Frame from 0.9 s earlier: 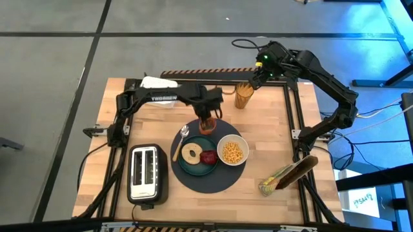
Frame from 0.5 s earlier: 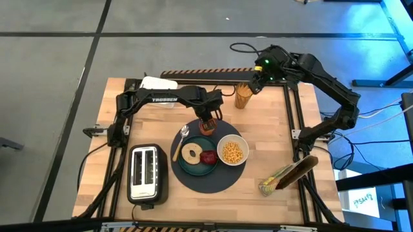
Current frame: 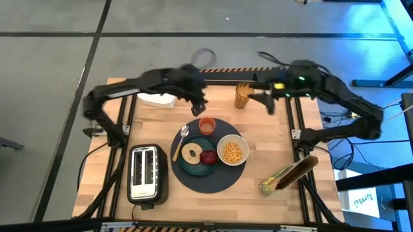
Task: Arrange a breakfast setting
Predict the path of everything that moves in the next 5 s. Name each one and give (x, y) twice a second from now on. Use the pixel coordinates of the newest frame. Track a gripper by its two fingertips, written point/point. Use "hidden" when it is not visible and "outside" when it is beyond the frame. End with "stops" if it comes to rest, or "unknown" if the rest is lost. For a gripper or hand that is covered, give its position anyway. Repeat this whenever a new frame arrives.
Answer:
robot's left gripper: (205, 97)/(207, 103) (184, 101)/(185, 107) (173, 123)/(173, 124) (168, 125)/(168, 125) (162, 127)/(162, 127) (164, 128)/(164, 128) (163, 127)/(163, 127) (160, 110)/(160, 110) stops
robot's right gripper: (247, 95)/(249, 87) (262, 119)/(262, 118) (273, 122)/(273, 122) (268, 127)/(268, 127) (275, 128)/(275, 128) (265, 133)/(265, 133) (260, 136)/(260, 136) (259, 133)/(259, 133) stops

